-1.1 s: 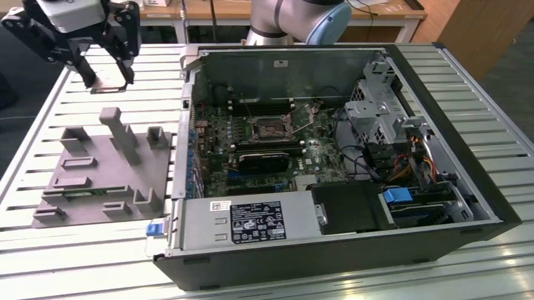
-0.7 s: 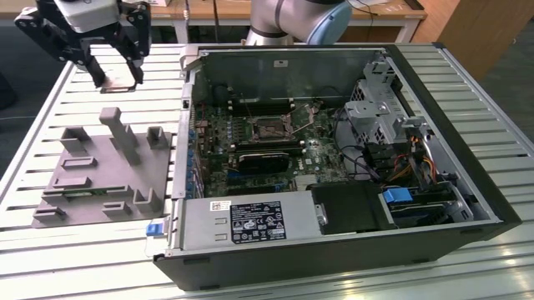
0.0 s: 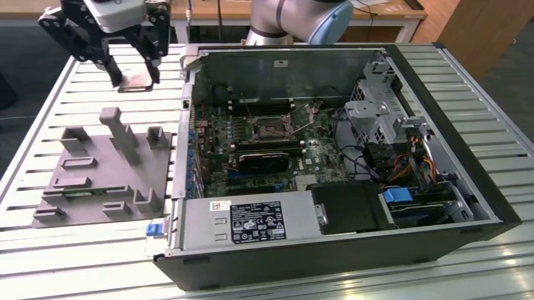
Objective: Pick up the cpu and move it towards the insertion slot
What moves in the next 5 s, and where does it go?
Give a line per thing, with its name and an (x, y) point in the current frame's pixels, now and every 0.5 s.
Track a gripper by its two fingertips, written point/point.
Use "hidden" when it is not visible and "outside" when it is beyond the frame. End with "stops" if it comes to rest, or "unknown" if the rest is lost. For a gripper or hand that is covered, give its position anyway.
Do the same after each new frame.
square silver CPU: (134, 82) (147, 80) (161, 80) (175, 79) (189, 79) (205, 78) (220, 78) (235, 77) (250, 76) (261, 75) (270, 74)
gripper: (158, 79)/(126, 81) (170, 79)/(138, 81) (182, 78)/(151, 80) (196, 78)/(164, 80) (210, 78)/(178, 80) (224, 78)/(194, 79) (239, 77)/(209, 79) (254, 77)/(224, 78) (268, 77)/(238, 78) (278, 75)/(249, 76) (288, 74)/(259, 75)

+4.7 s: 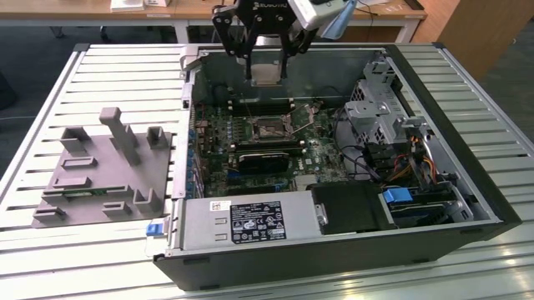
square silver CPU: (265, 75) (274, 74) (278, 72) (279, 69) (280, 67) (281, 65) (282, 62) stops
gripper: (282, 75)/(253, 76) (290, 74)/(262, 75) (293, 72)/(265, 73) (293, 69)/(266, 70) (293, 66)/(266, 67) (293, 64)/(267, 65) (295, 62)/(269, 63) stops

